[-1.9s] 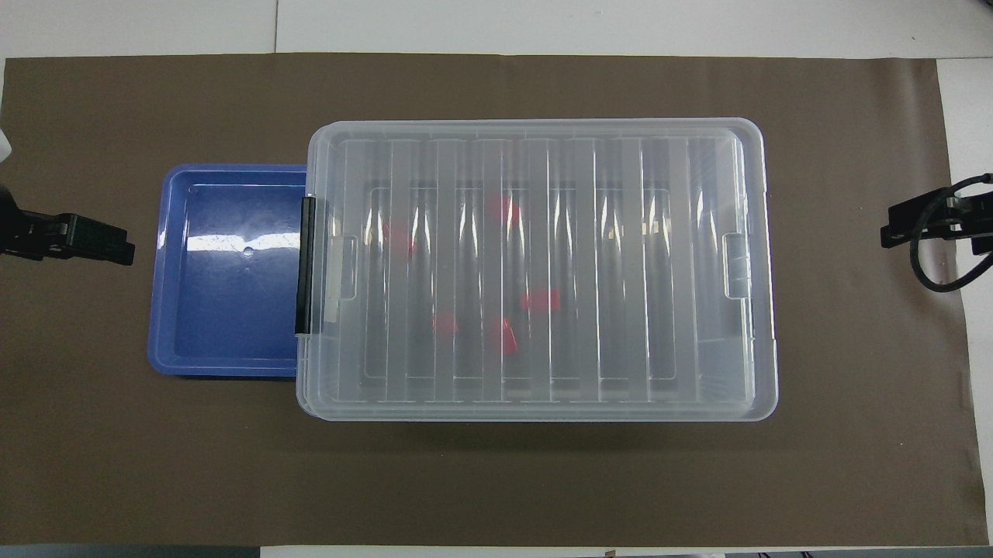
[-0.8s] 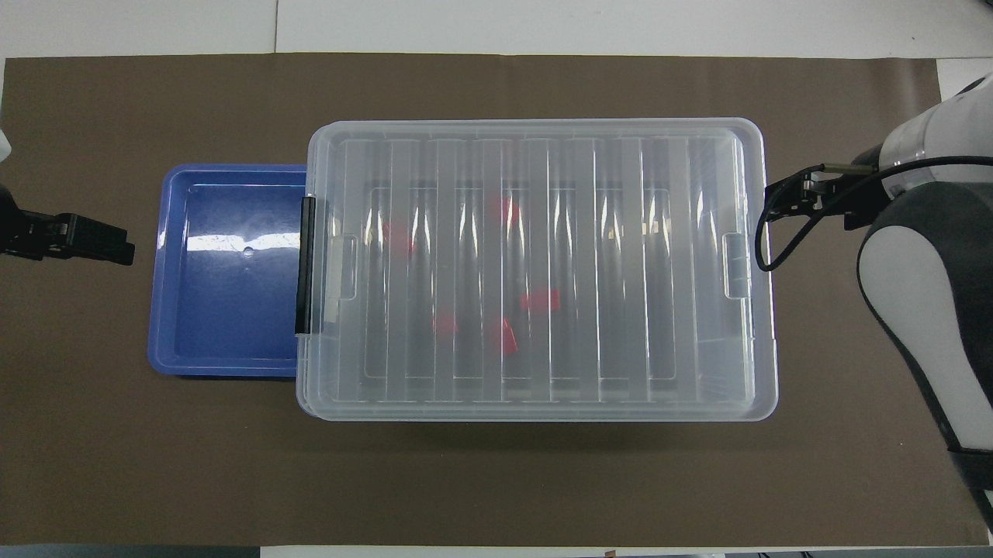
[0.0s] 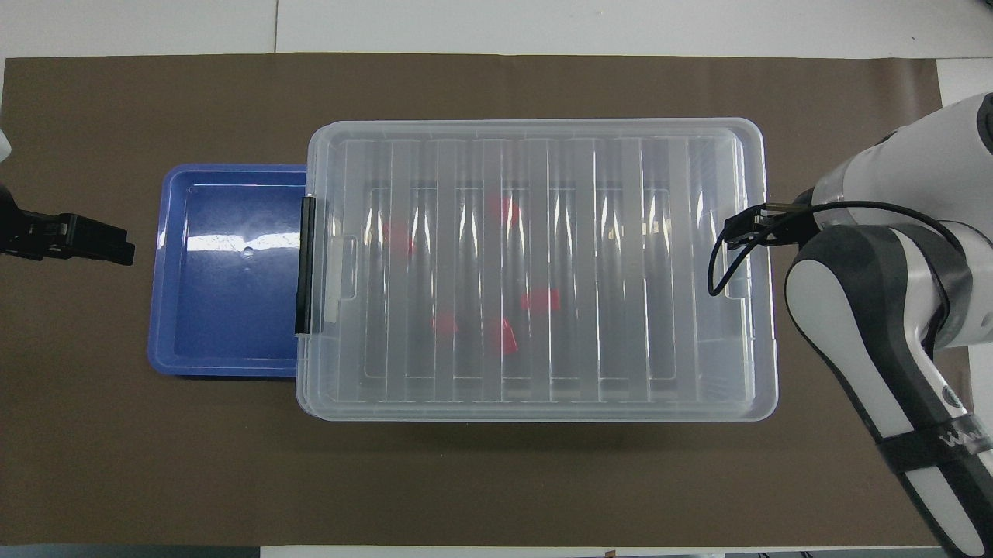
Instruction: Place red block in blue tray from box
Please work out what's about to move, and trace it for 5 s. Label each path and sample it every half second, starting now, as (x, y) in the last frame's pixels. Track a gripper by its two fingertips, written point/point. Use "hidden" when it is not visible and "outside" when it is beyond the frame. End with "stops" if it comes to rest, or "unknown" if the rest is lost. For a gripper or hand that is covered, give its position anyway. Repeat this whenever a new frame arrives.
clear plastic lid: (538, 270) (558, 270) (591, 270) (644, 271) (684, 272) (698, 273) stops
robot's left gripper: (122, 252)/(37, 249) (122, 252)/(37, 249) (122, 252)/(37, 249) (122, 253)/(37, 249) (169, 255)/(84, 253) (292, 249)/(214, 260) (370, 251)/(303, 267) (408, 242)/(348, 261) (417, 233)/(362, 255) (426, 239)/(375, 262) (430, 235)/(381, 258)
robot's right gripper: (797, 251)/(731, 245) (829, 250)/(763, 247) (879, 247)/(814, 250) (924, 241)/(859, 250) (962, 241)/(897, 254) (976, 243)/(910, 257) (988, 234)/(920, 249) outside/(930, 239) (980, 241)/(898, 244) (991, 244)/(907, 246) (991, 244)/(908, 246)

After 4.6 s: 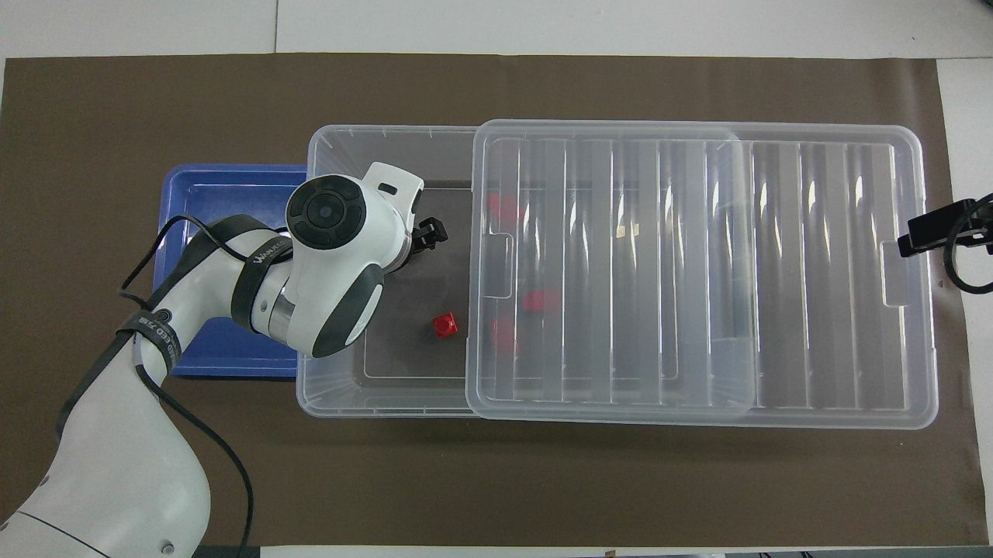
clear plastic lid: (700, 273) (700, 273) (700, 273) (700, 273) (700, 273) (700, 273) (700, 273) (693, 272) (661, 270) (609, 268) (566, 268)
red block: hidden hidden hidden hidden hidden (286, 242) (238, 246) (215, 250) (232, 255) stops
robot's left gripper: (426, 240)/(376, 262) (430, 235)/(382, 257) (418, 243)/(398, 253) (409, 241)/(391, 251) (390, 257)/(369, 267) (298, 267)/(273, 273) (216, 261)/(192, 262) (238, 274)/(218, 273) (242, 271)/(222, 269) (254, 269)/(213, 265) (231, 254)/(171, 251)
robot's right gripper: (991, 244)/(908, 246) (991, 244)/(908, 246) (991, 244)/(908, 246) (991, 244)/(908, 246) outside/(917, 241) outside (935, 256)/(935, 256) (924, 253)/(924, 253) (892, 247)/(891, 247) (833, 241)/(832, 241) (792, 242)/(792, 242)

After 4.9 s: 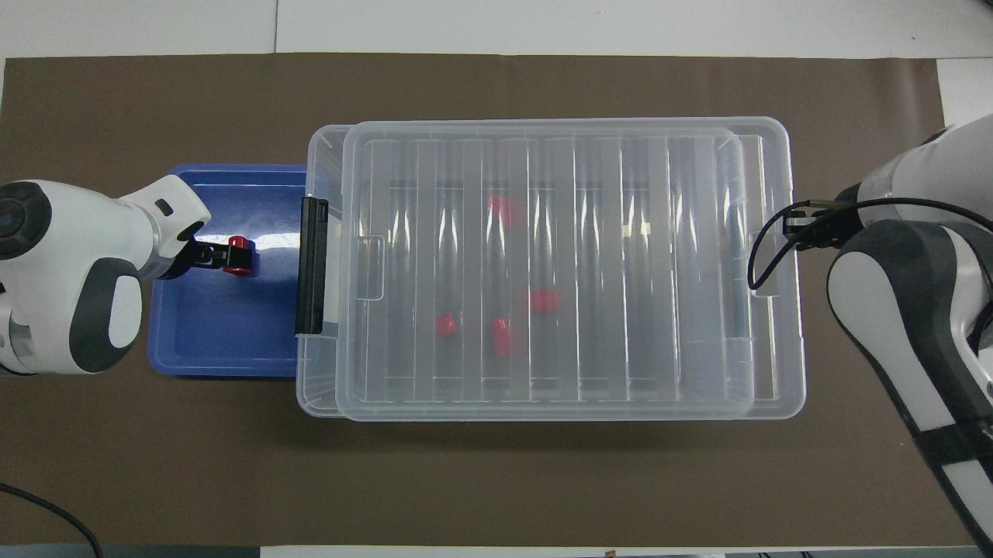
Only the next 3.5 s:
clear plastic lid: (569, 268) (557, 268) (550, 269) (543, 269) stops
robot's left gripper: (240, 257)/(182, 253) (184, 235)/(114, 233) (104, 224)/(21, 225) (95, 242)/(10, 243) (99, 247)/(15, 249) stops
robot's right gripper: (799, 241)/(798, 241) (775, 243)/(775, 243) (771, 244)/(770, 244) (856, 248)/(855, 248) (961, 270)/(935, 268) outside/(917, 244) outside/(913, 237) outside/(914, 232)

